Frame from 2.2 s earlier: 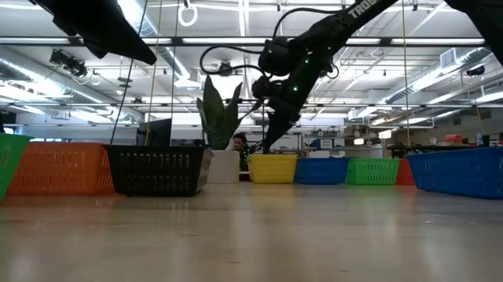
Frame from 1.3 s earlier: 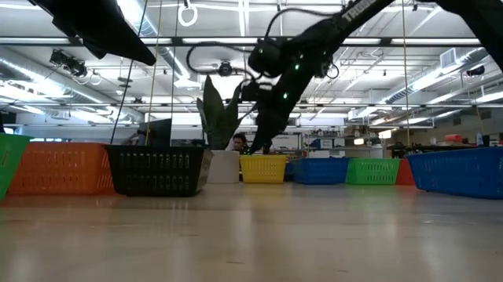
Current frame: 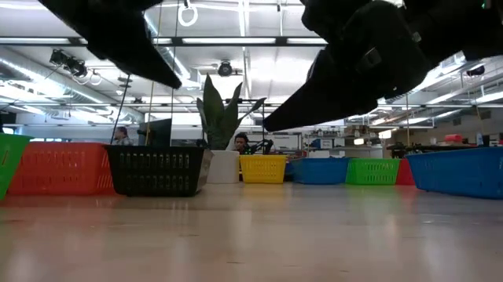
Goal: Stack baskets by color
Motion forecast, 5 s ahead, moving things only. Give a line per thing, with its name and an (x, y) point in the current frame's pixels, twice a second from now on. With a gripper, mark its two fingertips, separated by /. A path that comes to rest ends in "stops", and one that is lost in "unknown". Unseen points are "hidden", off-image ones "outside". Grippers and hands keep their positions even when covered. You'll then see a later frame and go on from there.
black basket: (159, 170) (159, 170) (157, 167) (157, 154) (166, 118) (164, 122) (161, 121) (167, 131) (173, 141) (170, 148) (167, 154)
orange basket: (65, 168) (65, 168) (66, 167) (73, 158) (94, 144) (91, 168) stops
robot's left gripper: (177, 86)/(177, 85) (174, 146)/(161, 148) (174, 176)/(164, 182) (156, 131)/(155, 132) (178, 73)/(177, 73) (166, 62)/(166, 62) (168, 102)/(168, 102) (170, 125)/(170, 125) (176, 125)/(176, 126) (173, 133)/(172, 134) (178, 122)/(179, 129)
robot's right gripper: (265, 127)/(265, 127) (260, 127)/(260, 127) (259, 125)/(259, 125) (258, 123)/(258, 123) stops

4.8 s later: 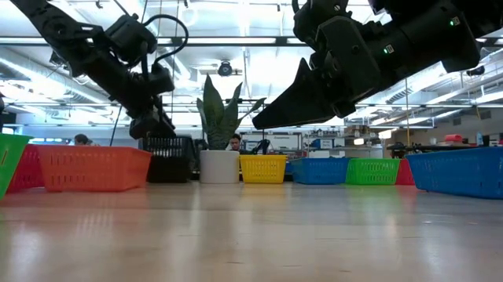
black basket: (167, 153) (167, 156) (167, 157) (167, 167) stops
orange basket: (94, 168) (94, 168) (94, 168) (94, 168) (94, 168) (94, 168) (97, 166) (101, 163) (105, 161) (113, 118) (124, 121)
robot's left gripper: (173, 129)/(174, 134) (179, 118)/(182, 123) (168, 141)/(168, 142) (166, 151)/(166, 151) (183, 107)/(183, 107) (160, 54)/(159, 53) (94, 117)/(92, 117) (100, 135)/(87, 139) (98, 162)/(97, 163) (124, 89)/(123, 89) (129, 126)/(129, 127)

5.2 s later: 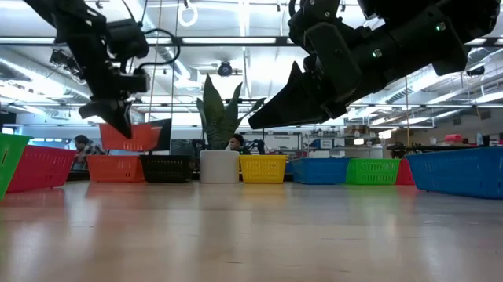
orange basket: (130, 137) (124, 142) (121, 149) (118, 160) (116, 165) (116, 165) (116, 165) (123, 164) stops
robot's left gripper: (130, 136)/(130, 136) (124, 139)/(124, 140) (123, 146)/(122, 148) (132, 132)/(129, 135) (119, 127)/(119, 127) (113, 137)/(113, 137) (104, 147)/(104, 147) (112, 156)/(112, 156) (123, 142)/(123, 142) (145, 93)/(145, 93) (159, 63)/(159, 63)
robot's right gripper: (251, 125)/(251, 125) (251, 125)/(251, 125) (251, 125)/(251, 125) (251, 125)/(251, 125) (250, 125)/(251, 125) (249, 123)/(250, 124) (249, 122)/(249, 122) (249, 122)/(249, 122) (249, 122)/(249, 123) (254, 117)/(254, 117) (329, 86)/(329, 86)

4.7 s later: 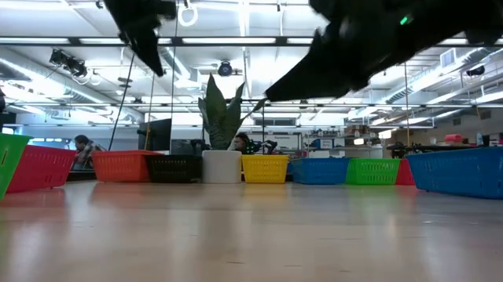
blue basket: (461, 172) (461, 172) (461, 172) (418, 144) (346, 98) (319, 125) (324, 153) (324, 160) (324, 166) stops
robot's left gripper: (160, 76)/(160, 76) (158, 65)/(157, 65) (157, 95)/(156, 95) (160, 92)/(160, 92) (162, 91)/(162, 91) stops
robot's right gripper: (267, 98)/(267, 98) (385, 107)/(385, 107) outside/(494, 130) outside (360, 94)/(359, 94) (316, 120)/(316, 120) (324, 152)/(323, 151) (324, 141)/(321, 136) (330, 145)/(330, 145) (309, 159)/(309, 159) (318, 131)/(318, 131)

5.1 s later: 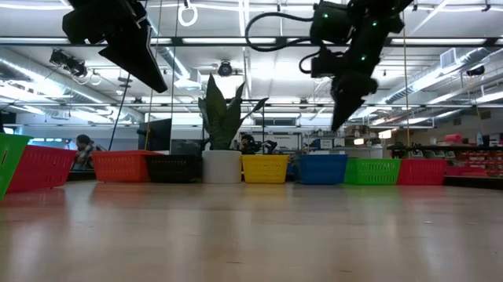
green basket: (9, 165) (9, 165) (9, 165) (26, 164) (109, 159) (192, 154) (259, 154) (259, 171) (260, 171) (261, 171) (280, 152)
robot's left gripper: (164, 90)/(164, 90) outside outside outside (45, 140)/(43, 141) (248, 121)/(248, 121) (253, 143)/(253, 143) (200, 96)/(195, 91) (136, 60)/(132, 54) (138, 77)/(136, 73) (140, 76)/(137, 72)
robot's right gripper: (332, 130)/(332, 130) (287, 100)/(287, 101) (262, 122)/(262, 122) (261, 123)/(261, 123) (327, 32)/(326, 33) (363, 68)/(362, 68) (337, 121)/(336, 122) (286, 91)/(286, 93) (239, 95)/(242, 99) (235, 149)/(240, 146) (250, 159)/(251, 158)

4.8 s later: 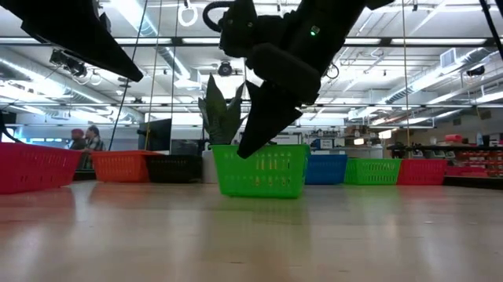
green basket: (261, 171) (308, 125) (353, 117) (375, 137) (367, 152) (371, 165) stops
robot's left gripper: (140, 76)/(137, 72) (140, 76)/(137, 72) (139, 76)/(137, 73) (140, 76)/(137, 73) (140, 76)/(138, 72) (140, 76)/(138, 72) (141, 74)/(139, 71) (142, 74)/(139, 70) (142, 74)/(139, 70) (91, 27)/(78, 17) outside
robot's right gripper: (244, 155)/(248, 151) (279, 143)/(279, 143) (373, 89)/(372, 88) (373, 138)/(372, 138) (369, 150)/(368, 149) (371, 140)/(367, 135) (382, 146)/(379, 145) (381, 168)/(381, 168) (369, 155)/(369, 155) (323, 130)/(323, 130) (268, 129)/(268, 129)

